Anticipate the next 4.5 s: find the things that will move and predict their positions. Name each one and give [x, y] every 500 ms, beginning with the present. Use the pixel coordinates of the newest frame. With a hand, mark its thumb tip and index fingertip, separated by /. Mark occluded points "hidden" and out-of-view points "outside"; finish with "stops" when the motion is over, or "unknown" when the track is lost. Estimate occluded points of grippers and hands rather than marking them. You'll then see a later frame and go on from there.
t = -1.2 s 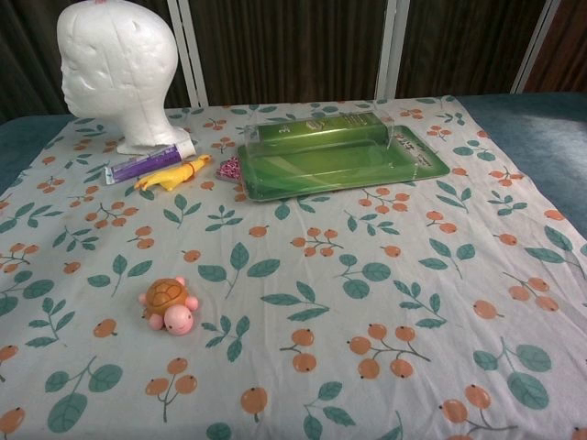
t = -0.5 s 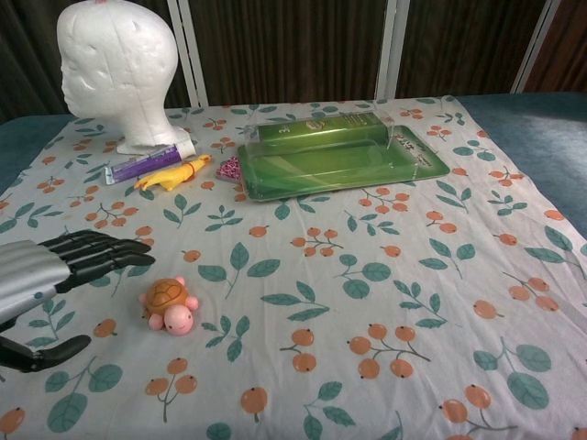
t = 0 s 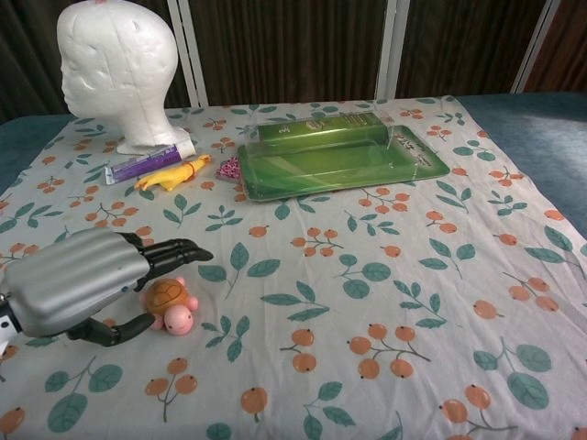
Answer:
pink toy turtle with orange shell: [169, 305] [172, 302] [158, 294] [156, 291] [157, 296] [154, 295] [158, 294] [163, 295] [162, 302] [162, 302]
silver and black robot hand: [152, 317]/[212, 257] [168, 315]/[195, 291] [164, 304]/[180, 288] [164, 297]/[188, 274] [155, 304]/[196, 265] [142, 299]/[171, 270] [146, 296]/[163, 278] [143, 296]/[173, 256] [129, 302]/[182, 227] outside

